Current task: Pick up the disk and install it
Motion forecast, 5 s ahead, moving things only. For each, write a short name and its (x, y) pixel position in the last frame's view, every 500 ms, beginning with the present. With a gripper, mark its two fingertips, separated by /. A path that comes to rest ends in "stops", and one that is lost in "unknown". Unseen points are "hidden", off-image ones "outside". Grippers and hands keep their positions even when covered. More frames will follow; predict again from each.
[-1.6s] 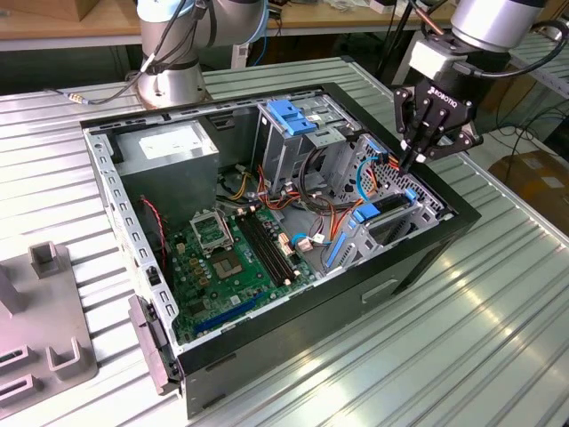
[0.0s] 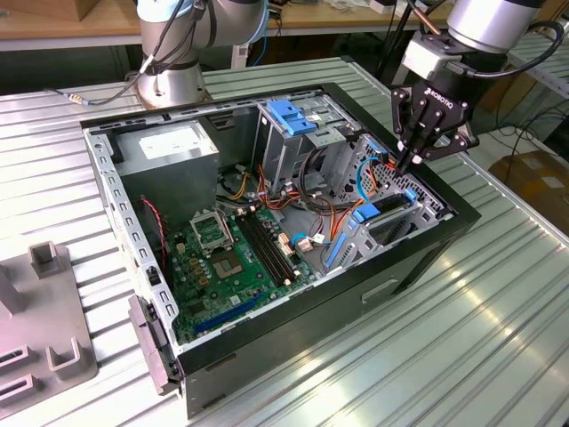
gripper: (403, 165)/(407, 168) (404, 166)/(407, 169) (400, 171)/(403, 174) (398, 175)/(401, 178) (399, 177)/(402, 180) (400, 182)/(403, 185) (398, 184)/(401, 187) stops

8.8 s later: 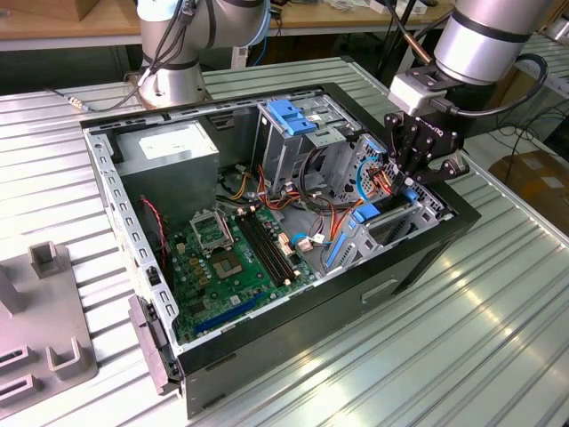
gripper: (400, 188)/(401, 188) (401, 188)/(401, 188) (404, 183)/(404, 183) (409, 173)/(409, 173) (408, 172)/(408, 172) (403, 165)/(404, 165) (402, 158)/(403, 158) (401, 152)/(401, 153) (398, 150)/(398, 150) (393, 146)/(394, 146) (390, 146)/(390, 146)

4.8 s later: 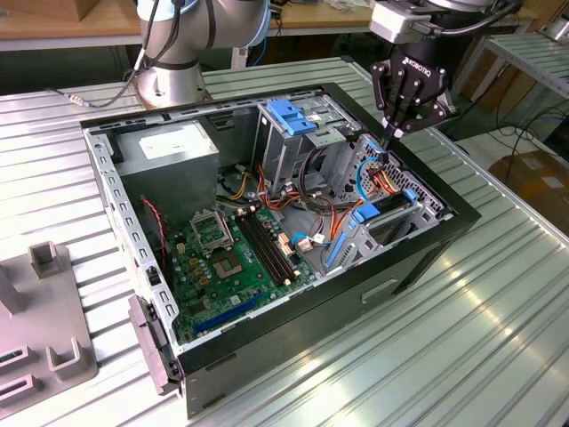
gripper: (390, 145)/(391, 145) (393, 150)/(393, 150) (393, 150)/(396, 152) (392, 152)/(396, 155) (388, 151)/(396, 156) (389, 149)/(397, 154) (381, 148)/(389, 153) (383, 154)/(386, 156) (385, 156)/(388, 158) (388, 161)/(391, 163) (388, 162)/(391, 164)

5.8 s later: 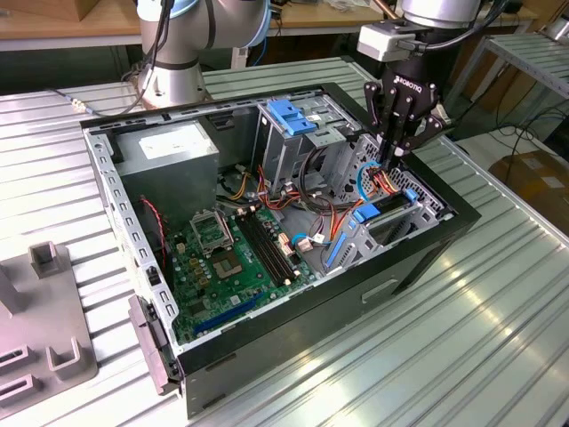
gripper: (386, 160)/(393, 165) (384, 160)/(391, 165) (385, 160)/(392, 165) (387, 162)/(390, 164) (393, 168)/(396, 171) (388, 167)/(391, 170) (390, 168)/(393, 171) (389, 170)/(392, 173) (384, 174)/(387, 177) stops

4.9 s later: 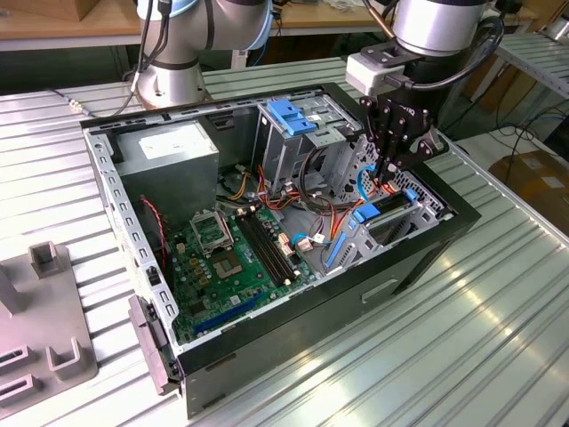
gripper: (384, 174)/(387, 177) (384, 175)/(387, 178) (388, 183)/(391, 185) (391, 188)/(394, 191) (390, 190)/(393, 193) stops

